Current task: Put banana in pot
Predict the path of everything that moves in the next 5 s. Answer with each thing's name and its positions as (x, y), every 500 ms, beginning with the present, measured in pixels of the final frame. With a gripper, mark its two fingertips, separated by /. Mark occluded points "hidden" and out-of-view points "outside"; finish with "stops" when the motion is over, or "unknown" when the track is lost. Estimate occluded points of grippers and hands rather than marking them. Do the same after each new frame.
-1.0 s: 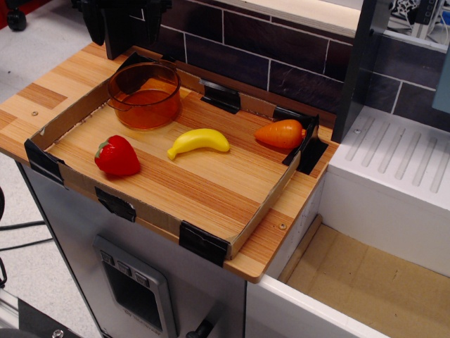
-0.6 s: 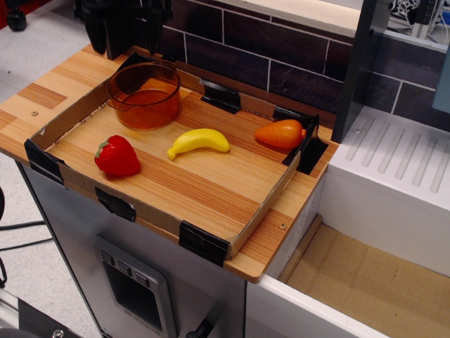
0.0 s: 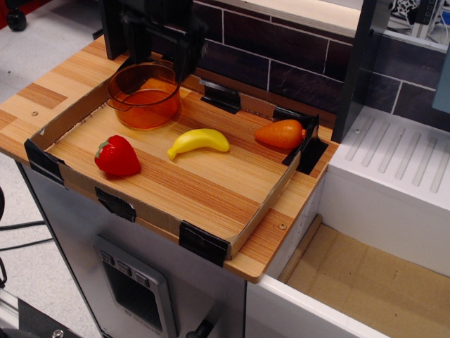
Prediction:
yellow toy banana: (199, 141) (199, 141) (199, 141) (200, 143) (201, 146) (197, 140) (179, 100) (160, 79) (141, 70) (147, 92) (147, 97)
black robot gripper: (140, 69)/(181, 81) (166, 75)/(193, 96) (185, 92)/(204, 118) (190, 109)/(205, 132) (196, 127)/(206, 146) (196, 134)/(205, 149) (175, 95)/(190, 108) (155, 75)/(172, 86) (134, 68)/(153, 77) (140, 67)/(165, 80) (145, 58)/(177, 76)

